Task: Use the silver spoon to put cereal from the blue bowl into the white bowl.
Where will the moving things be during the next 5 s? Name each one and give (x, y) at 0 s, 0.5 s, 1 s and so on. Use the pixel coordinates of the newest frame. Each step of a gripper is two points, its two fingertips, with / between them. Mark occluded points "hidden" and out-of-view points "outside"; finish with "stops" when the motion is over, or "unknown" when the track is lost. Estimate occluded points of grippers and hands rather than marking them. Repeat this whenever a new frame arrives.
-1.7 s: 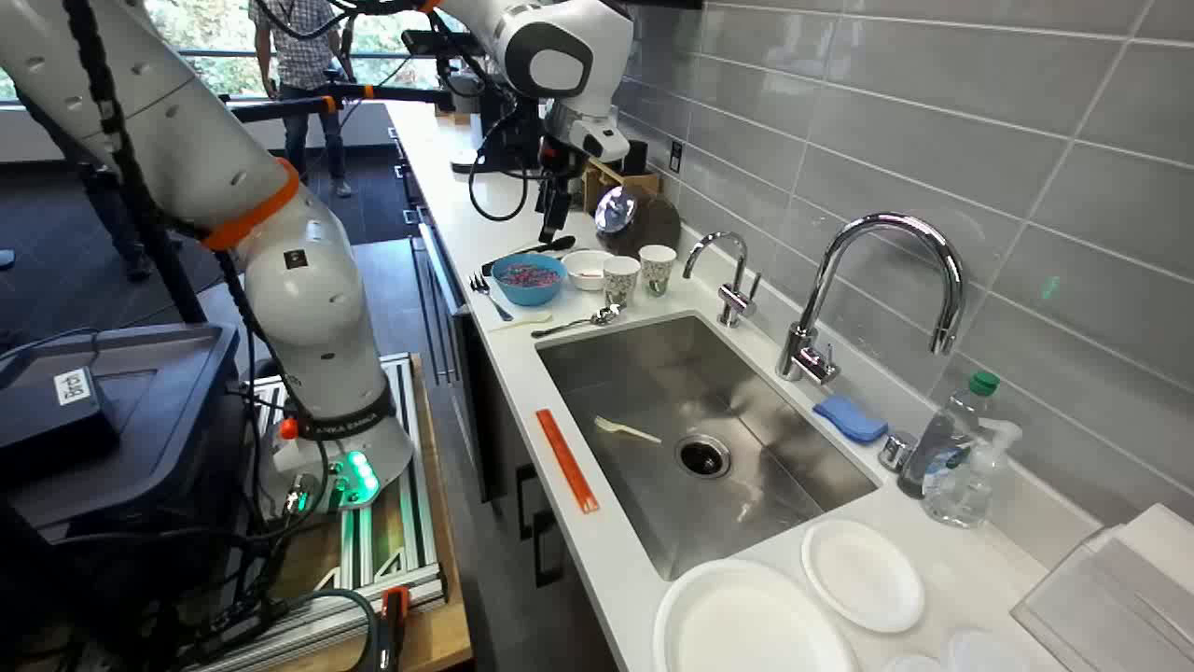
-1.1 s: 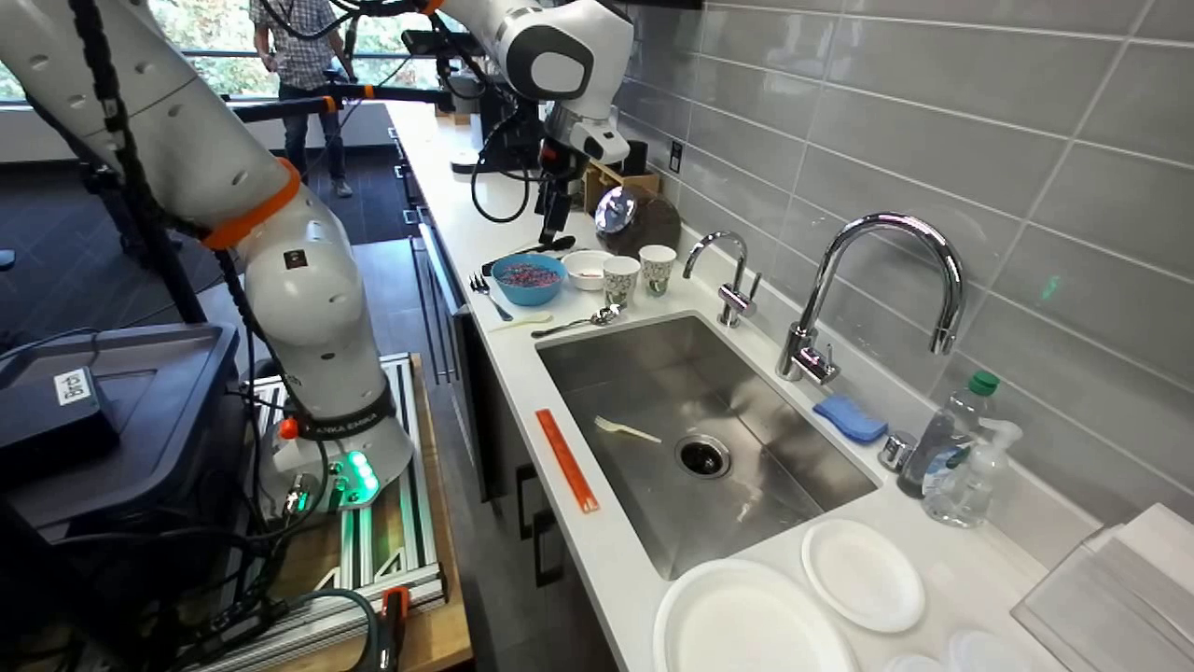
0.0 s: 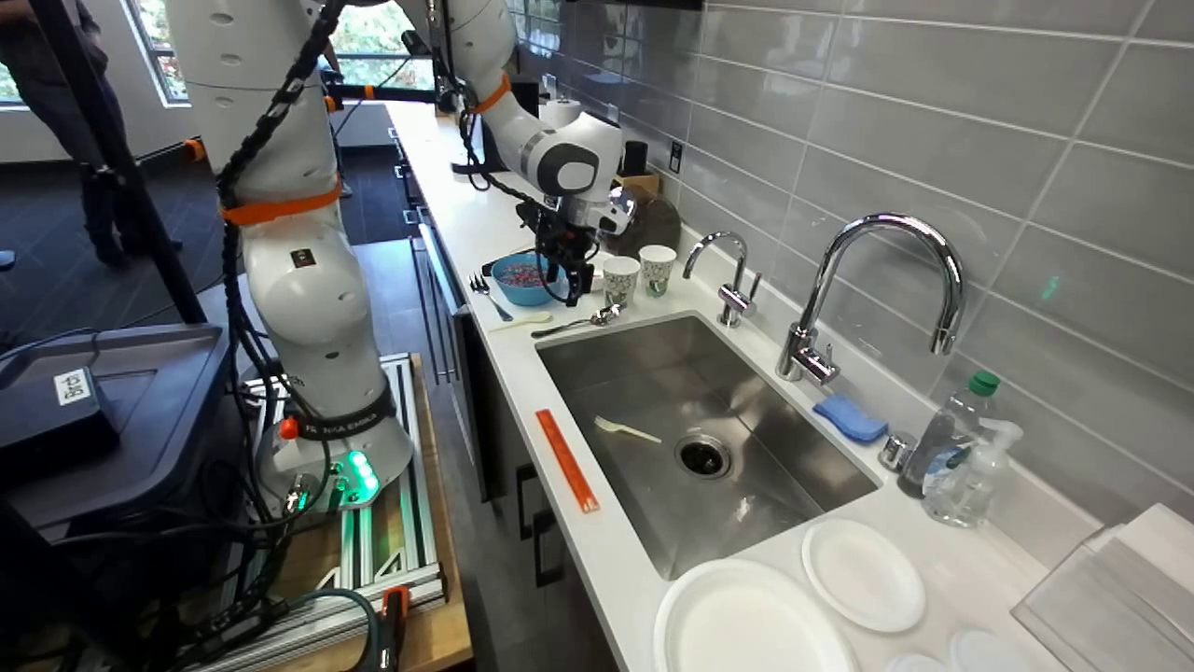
gripper: (571, 305)/(551, 283) (584, 300)/(564, 278) (585, 305)/(563, 284) (583, 311)/(559, 292) (587, 320)/(565, 301) (594, 324)/(572, 304) (594, 326)/(572, 307) (591, 328)/(573, 312) stops

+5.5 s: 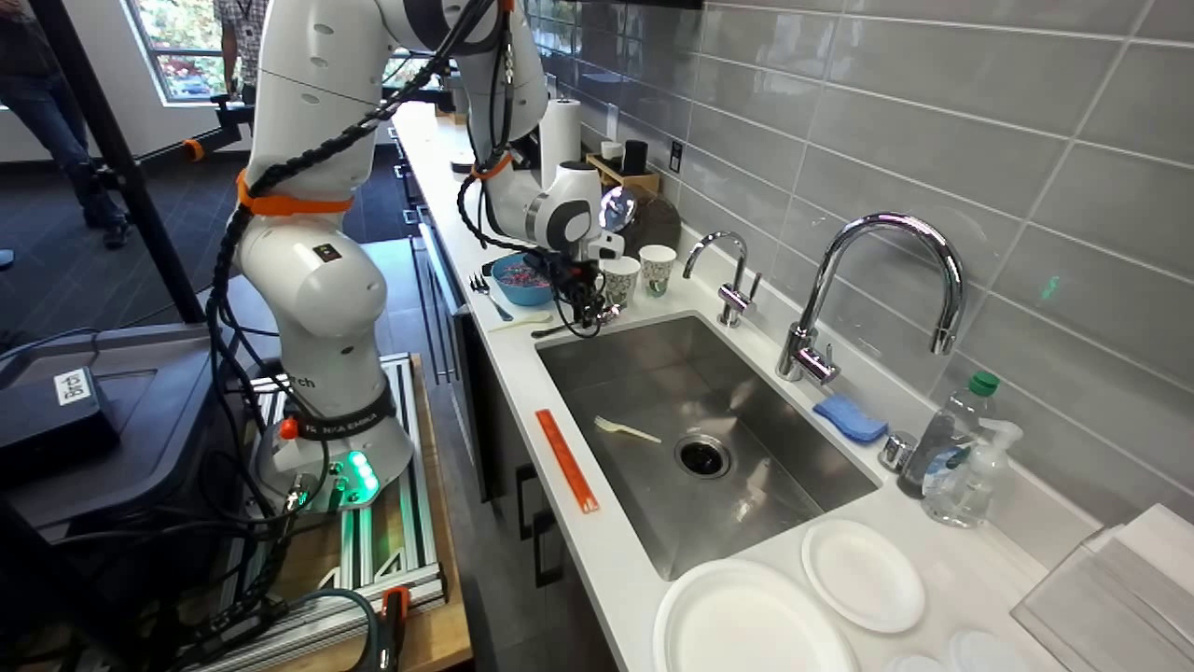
silver spoon: (578, 321) (580, 322) (582, 322) (583, 322) (568, 307) (552, 291) (540, 279) (536, 277) (531, 274) stops
gripper: (587, 325)/(578, 318) (584, 323)/(582, 321) (587, 324)/(584, 322) (587, 325)/(584, 323) (558, 309)/(555, 308) (545, 292)/(542, 291) (547, 285)/(542, 284) (542, 280)/(537, 279) (535, 276)/(531, 274) stops

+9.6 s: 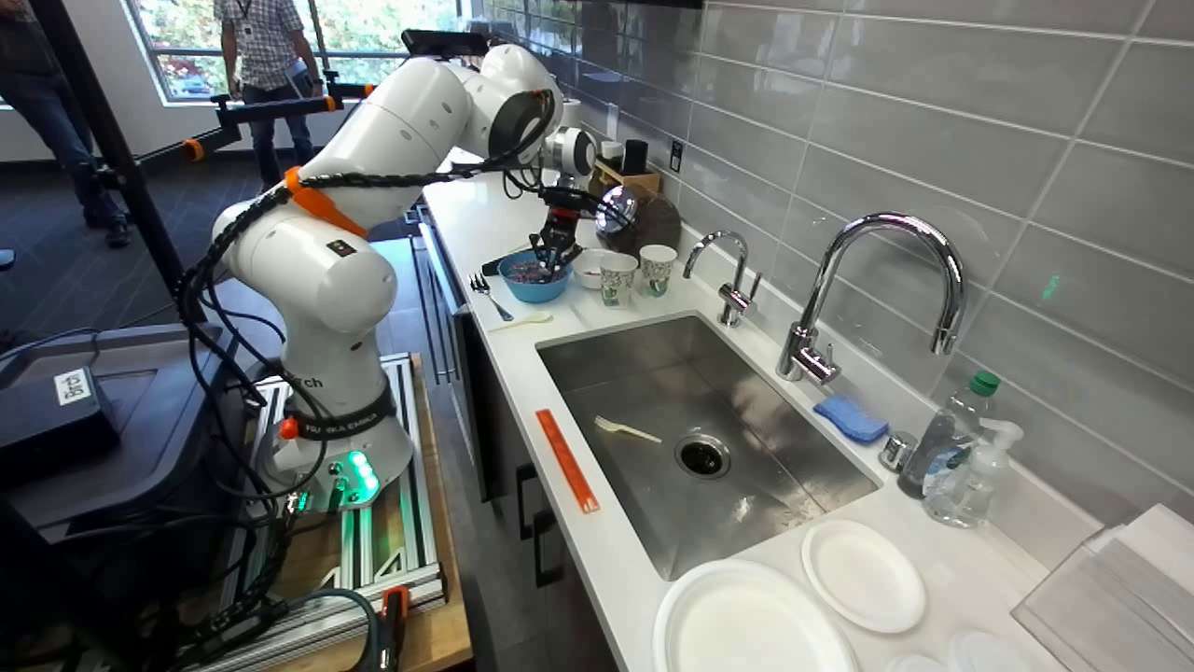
silver spoon: (547, 274) (549, 271) (550, 268) (549, 268) (549, 265) (551, 259) (557, 254) (564, 249) (570, 248) (576, 247) (584, 245)
gripper: (551, 280)/(547, 279) (554, 274)/(550, 273) (554, 273)/(550, 272) (556, 277)/(552, 277) (557, 273)/(552, 273) (557, 265)/(553, 265) (560, 258)/(556, 258) (568, 252)/(563, 253) (574, 250)/(569, 250) (581, 247)/(577, 247) (589, 247)/(585, 247)

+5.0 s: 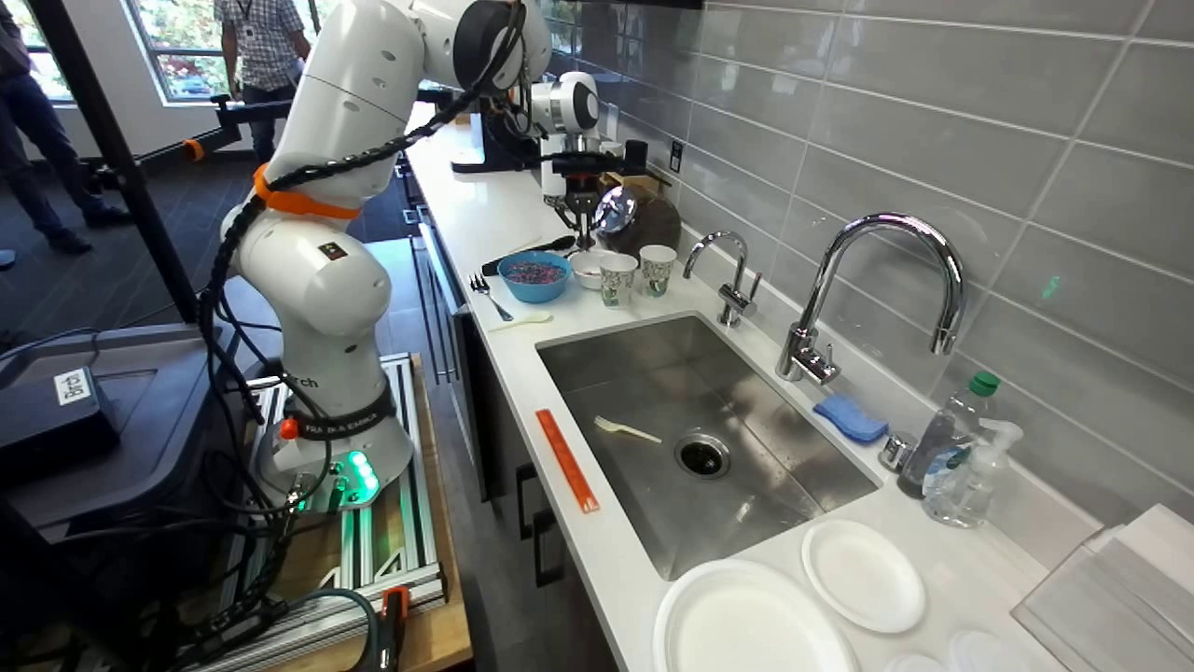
silver spoon: (584, 245) (587, 243) (588, 239) (588, 239) (590, 238) (593, 237) (595, 237) (596, 236) stops
gripper: (589, 247)/(585, 247) (593, 244)/(588, 245) (592, 241)/(587, 241) (594, 240)/(589, 240) (598, 237)/(593, 238) (599, 235)/(595, 236) (600, 235)/(596, 236) (602, 232)/(597, 233) (604, 230)/(600, 231) stops

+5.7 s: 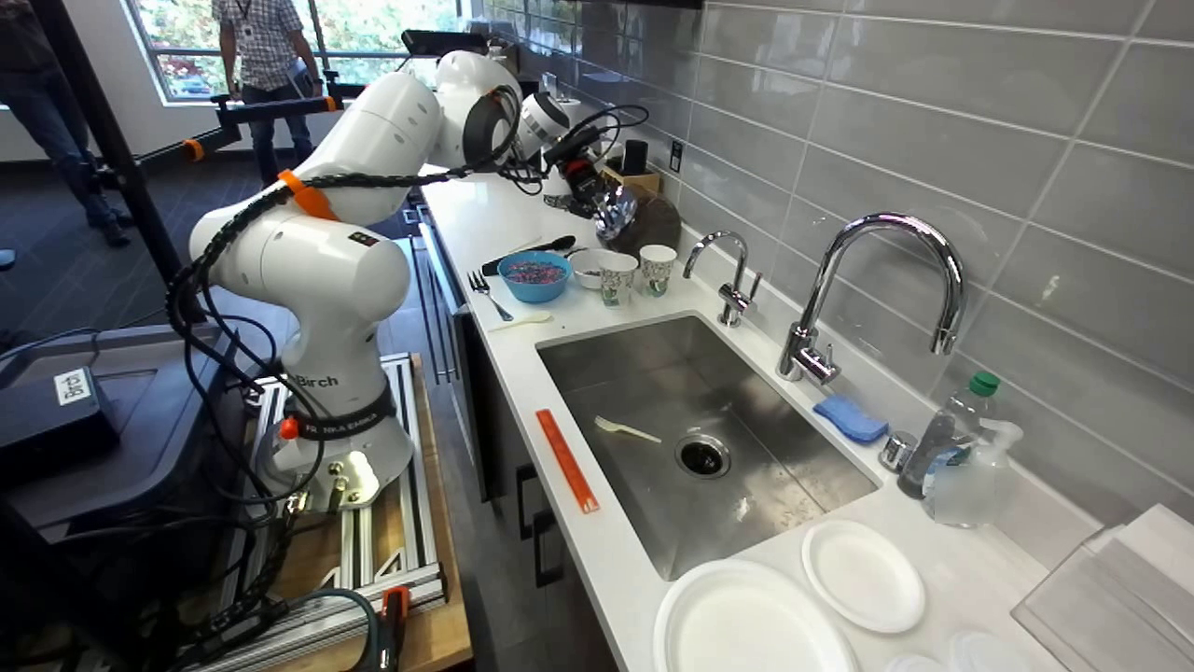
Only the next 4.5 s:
silver spoon: (604, 226) (606, 221) (609, 214) (609, 210) (607, 208) (603, 205) (599, 204) (599, 202) (604, 192) (608, 187)
gripper: (613, 221)/(609, 223) (613, 217)/(609, 220) (615, 212)/(612, 215) (619, 206)/(615, 209) (617, 202)/(614, 205) (610, 195)/(607, 198) (610, 191)/(607, 194) (609, 188)/(606, 191) (611, 180)/(608, 184) (614, 176)/(611, 179)

